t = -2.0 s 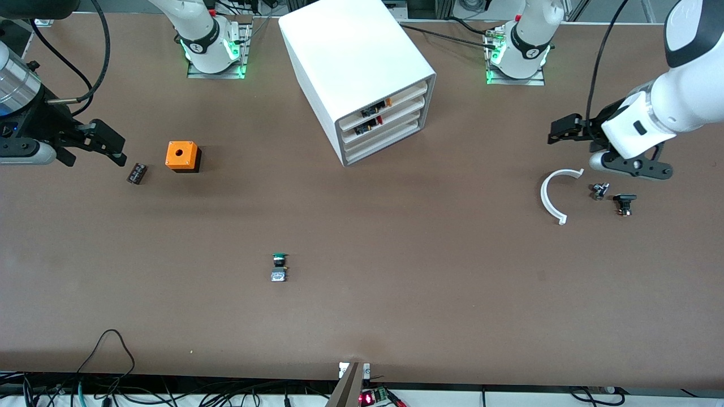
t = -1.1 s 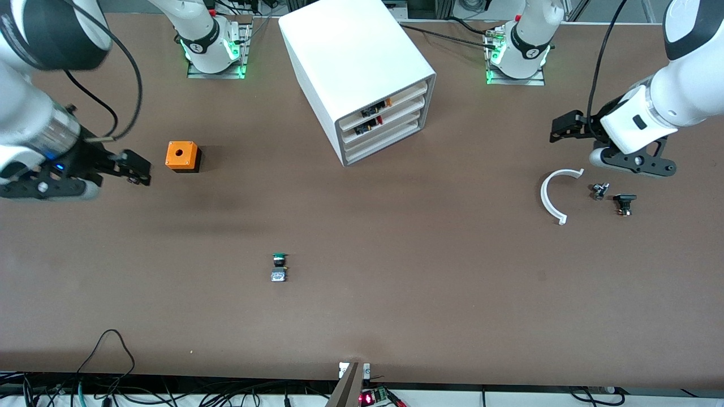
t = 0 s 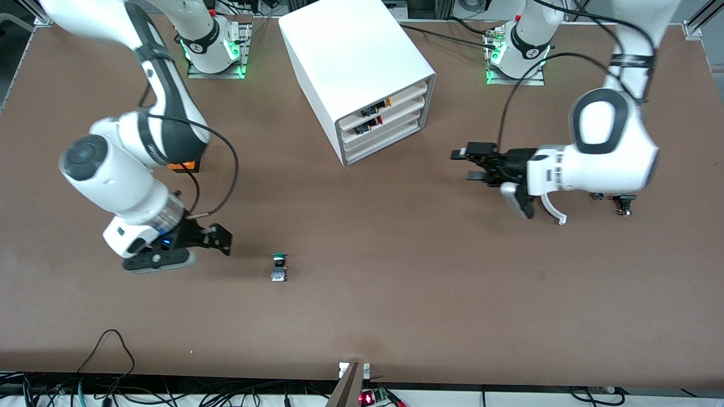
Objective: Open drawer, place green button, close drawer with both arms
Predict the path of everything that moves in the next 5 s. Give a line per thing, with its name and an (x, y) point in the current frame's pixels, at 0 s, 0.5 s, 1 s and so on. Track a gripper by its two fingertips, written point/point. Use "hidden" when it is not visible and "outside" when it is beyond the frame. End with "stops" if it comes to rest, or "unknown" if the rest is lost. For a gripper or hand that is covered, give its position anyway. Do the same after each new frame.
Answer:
green push button: (278, 267) (278, 267) (278, 267) (278, 267) (278, 267) (277, 267) (273, 267) (273, 246) (298, 226) (335, 209) (373, 192)
white cabinet drawer: (370, 110) (370, 110) (370, 110) (370, 110) (370, 110) (374, 116) (384, 132) (393, 146) (396, 151) stops
robot's left gripper: (451, 156)/(466, 175) (418, 144)/(427, 164) (407, 139)/(413, 152) (398, 127)/(402, 138) (392, 123)/(393, 127) (391, 124)/(392, 126) (407, 155)/(407, 157) (416, 177)/(418, 181) (431, 179)/(440, 189) (480, 184)/(503, 193) (545, 181)/(582, 191)
robot's right gripper: (189, 257)/(226, 253) (228, 276)/(261, 271) (260, 275)/(290, 272) (265, 275)/(293, 274) (272, 276)/(289, 276) (274, 277)/(286, 277) (267, 278)/(280, 278) (260, 258)/(274, 260) (284, 225)/(298, 230) (318, 202)/(331, 210) (367, 186)/(377, 196)

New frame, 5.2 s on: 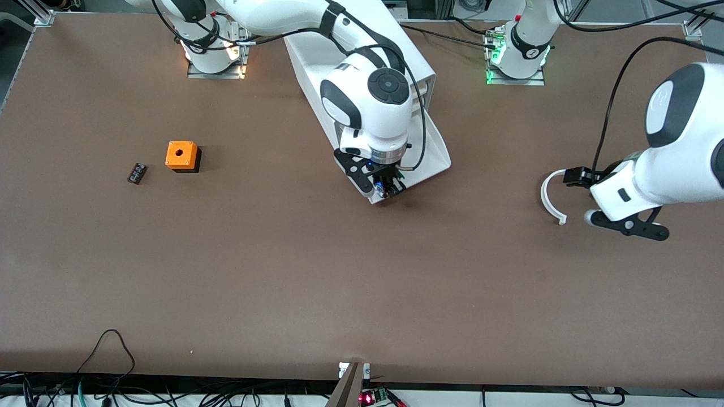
green push button: (388, 185) (395, 181) (402, 178) (402, 179) (402, 179) (402, 179) (402, 179) (402, 179) (401, 177) (391, 159) (384, 147)
white cabinet drawer: (396, 151) (396, 151) (396, 151) (396, 151) (396, 151) (396, 151) (396, 151) (396, 151) (395, 150) (385, 132) (379, 121)
robot's left gripper: (570, 182)/(612, 192) (593, 187)/(641, 195) (594, 187)/(641, 195) (588, 187)/(634, 194) (547, 209)/(587, 204) (467, 227)/(497, 215) (426, 214)/(454, 205) (414, 204)/(441, 196) (404, 191)/(431, 183) (396, 173)/(423, 166) (382, 155)/(409, 149)
robot's right gripper: (377, 185)/(386, 195) (388, 181)/(394, 192) (393, 174)/(399, 186) (392, 170)/(405, 196) (364, 191)/(379, 220) (316, 222)/(342, 244) (260, 244)/(291, 255) (213, 253)/(246, 258) (145, 230)/(180, 229) (99, 173)/(140, 170) (91, 155)/(133, 153)

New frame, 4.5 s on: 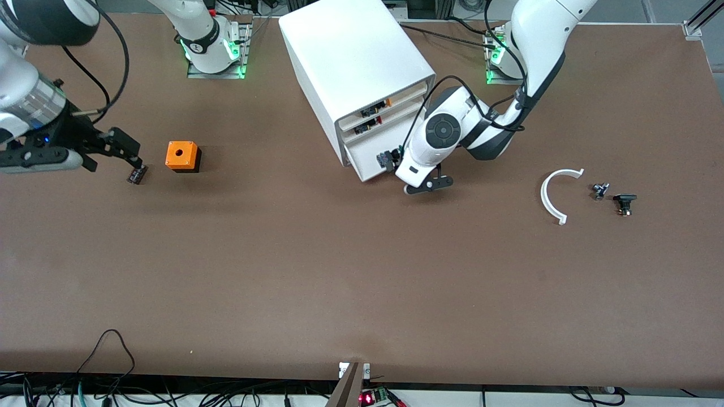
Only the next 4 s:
green push button: (390, 157) (384, 146) (378, 137) stops
white cabinet drawer: (385, 130) (378, 121) (372, 113) stops
robot's left gripper: (395, 171)/(422, 165) (381, 155)/(409, 148) (376, 147)/(403, 139) (370, 140)/(397, 132) (374, 148)/(401, 139) (428, 177)/(460, 168) (516, 190)/(555, 188) (580, 162)/(627, 168) (595, 145)/(641, 149)
robot's right gripper: (97, 169)/(138, 167) (91, 155)/(133, 153) (91, 148)/(134, 147) (80, 147)/(124, 147) stops

